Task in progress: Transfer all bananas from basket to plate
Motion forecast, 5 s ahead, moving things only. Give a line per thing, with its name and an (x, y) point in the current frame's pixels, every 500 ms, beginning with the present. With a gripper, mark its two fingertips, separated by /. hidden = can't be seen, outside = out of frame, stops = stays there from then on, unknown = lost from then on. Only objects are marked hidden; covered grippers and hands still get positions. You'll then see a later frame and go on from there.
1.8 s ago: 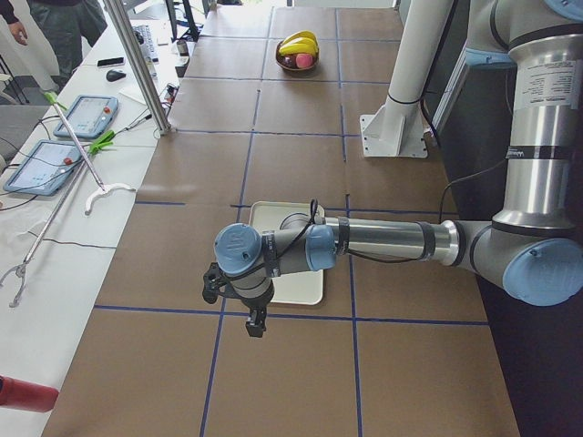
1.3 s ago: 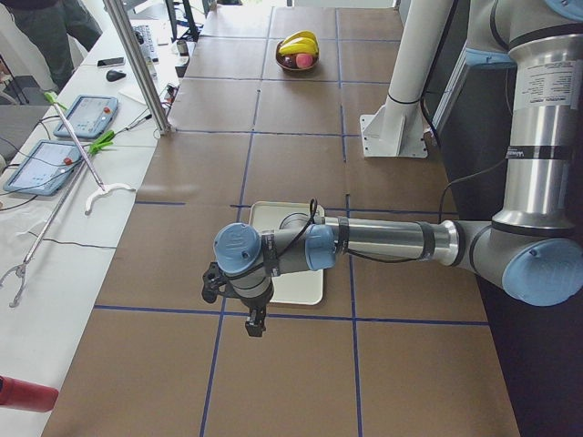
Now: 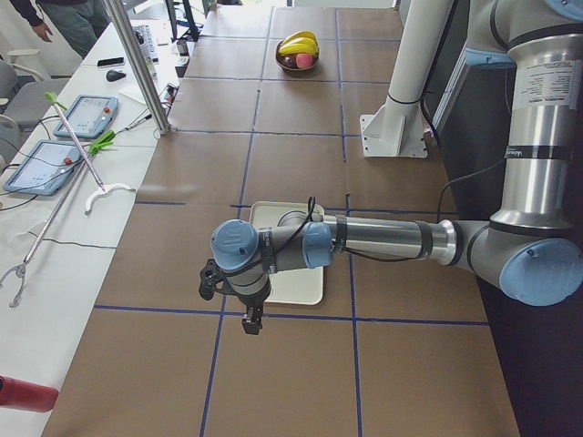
robot's left gripper: (259, 325)/(266, 291) (257, 322)/(264, 288) (248, 307)/(258, 274) (247, 304)/(255, 270) (247, 302)/(255, 269) (248, 296)/(254, 263) (248, 295)/(254, 262) (247, 295)/(253, 261) (246, 294)/(253, 261) stops
robot's right gripper: outside outside outside outside (287, 2)/outside (295, 14)/(294, 9) (301, 25)/(300, 20) (304, 29)/(304, 25) (306, 32)/(306, 28) stops

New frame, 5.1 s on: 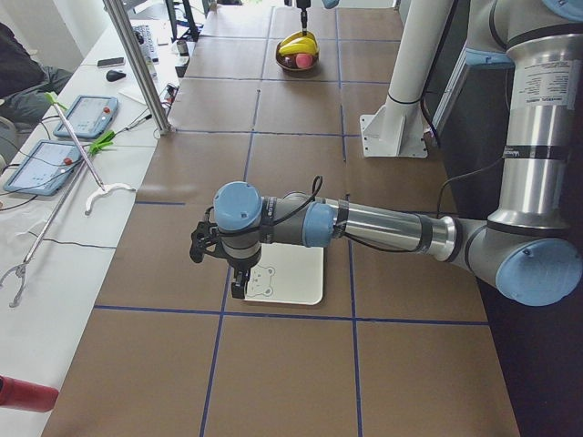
yellow banana: (299, 38) (292, 34) (280, 40) (267, 46) (266, 58) (283, 81) (292, 91) (295, 92) (297, 92) (299, 92) hidden
robot's left gripper: (243, 291)/(250, 258) (243, 290)/(250, 257) (242, 289)/(249, 256) (236, 255)/(241, 224) (239, 197)/(240, 170) (255, 146)/(251, 121) (276, 106)/(270, 83) (288, 98)/(282, 75) (289, 96)/(284, 76) (285, 91)/(283, 83) (280, 96)/(277, 88)
robot's right gripper: (305, 33)/(305, 31) (301, 18)/(300, 17) (293, 7)/(292, 6) (274, 23)/(274, 23) (272, 55)/(271, 54) (287, 79)/(286, 78) (300, 89)/(300, 88) (301, 89)/(301, 88) (307, 89)/(306, 89) (308, 88)/(306, 87) (310, 82)/(307, 82)

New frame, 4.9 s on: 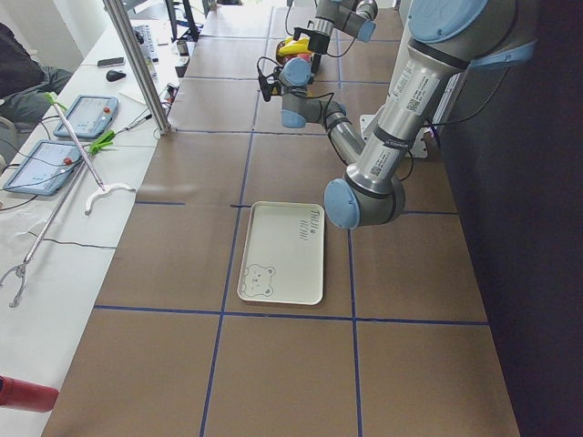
yellow banana: hidden hidden (269, 199) (277, 246) (275, 263) (272, 278) stops
robot's left gripper: (282, 93)/(280, 85) (265, 129)/(263, 121) (260, 198)/(258, 190) (270, 248)/(269, 240) (266, 268)/(265, 260) (264, 274)/(263, 258) (261, 267)/(259, 245) (256, 256)/(255, 233) (257, 243)/(257, 220) (261, 234)/(261, 211) (261, 233)/(261, 210)
robot's right gripper: (310, 83)/(307, 83) (311, 72)/(309, 72) (302, 66)/(301, 63) (297, 63)/(298, 59) (295, 62)/(297, 59) (293, 60)/(295, 56) (291, 54)/(293, 50) (296, 46)/(295, 39) (302, 29)/(299, 22) (303, 35)/(301, 28) (303, 38)/(302, 32)

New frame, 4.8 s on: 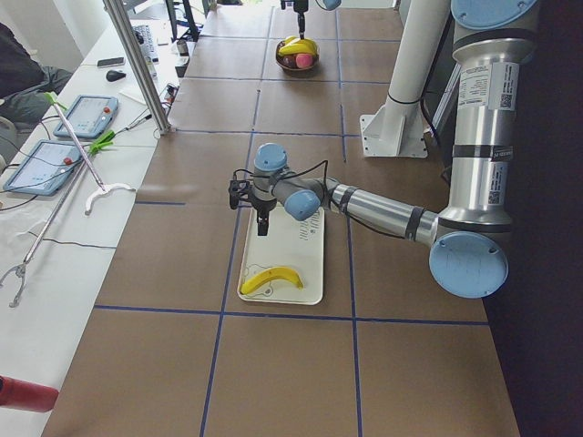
yellow banana: (300, 44) (300, 44) (300, 44) (300, 44) (300, 44) (296, 39) (290, 31) (283, 22) (273, 35) (269, 50) (277, 68)
robot's left gripper: (261, 234)/(261, 211) (261, 233)/(261, 210) (261, 233)/(261, 210) (261, 233)/(261, 210) (261, 233)/(261, 210) (261, 233)/(261, 210) (261, 233)/(260, 210) (261, 233)/(261, 210) (257, 224)/(257, 201) (249, 176)/(246, 154) (257, 128)/(250, 105)
robot's right gripper: (303, 37)/(302, 31) (303, 38)/(302, 33) (303, 39)/(302, 33) (303, 40)/(302, 34) (304, 41)/(303, 36) (304, 41)/(303, 38) (301, 34)/(301, 32) (293, 19)/(293, 17) (280, 18)/(279, 17) (277, 44)/(276, 44) (286, 68)/(285, 68)

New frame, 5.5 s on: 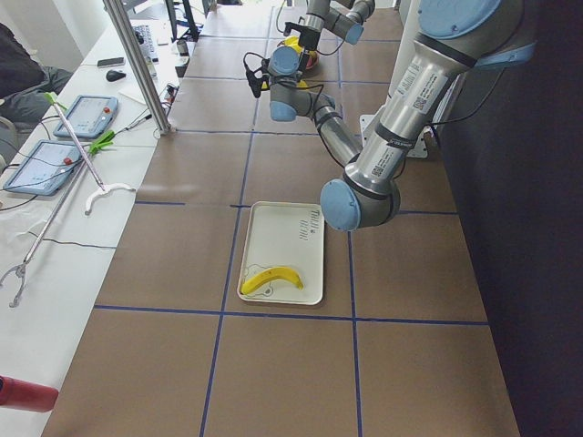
yellow banana: (286, 86) hidden hidden hidden hidden hidden (272, 218) (273, 239) (275, 252) stops
robot's left gripper: (274, 99)/(266, 77) (282, 94)/(274, 72) (281, 90)/(276, 75) (278, 85)/(275, 78) (269, 103)/(266, 96) (257, 174)/(255, 167) (265, 223)/(262, 216) (265, 247)/(263, 240) (265, 249)/(260, 230) (264, 225)/(260, 202) (262, 211)/(257, 189)
robot's right gripper: (296, 80)/(295, 80) (299, 81)/(298, 81) (299, 80)/(298, 81) (300, 77)/(298, 79) (301, 71)/(299, 74) (288, 57)/(289, 58) (281, 54)/(284, 51) (282, 52)/(285, 49) (285, 50)/(288, 45) (300, 45)/(299, 38) (303, 46)/(303, 37)

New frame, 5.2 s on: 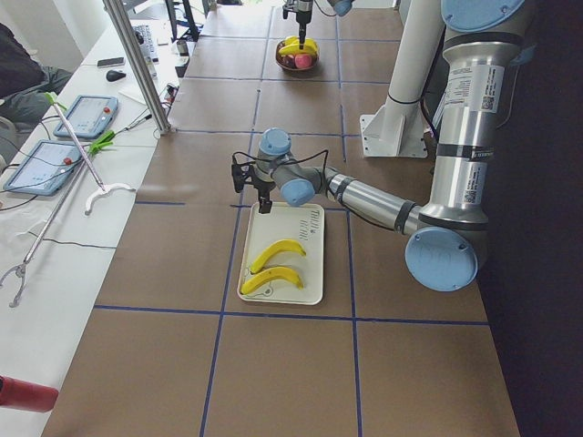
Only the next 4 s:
yellow banana: (298, 49) (298, 49) (298, 48) (299, 45) (291, 46) (283, 47) (288, 67) (294, 87) (297, 90)
robot's left gripper: (262, 211)/(257, 188) (262, 211)/(258, 189) (262, 211)/(257, 188) (261, 210)/(256, 188) (260, 208)/(256, 185) (256, 173)/(249, 151) (266, 133)/(258, 111) (278, 105)/(270, 83) (290, 96)/(284, 74)
robot's right gripper: (302, 47)/(302, 37) (302, 50)/(302, 39) (304, 51)/(303, 45) (305, 46)/(304, 41) (301, 37)/(299, 33) (289, 45)/(289, 44) (294, 76)/(294, 78) (305, 88)/(305, 91) (307, 88)/(306, 91)

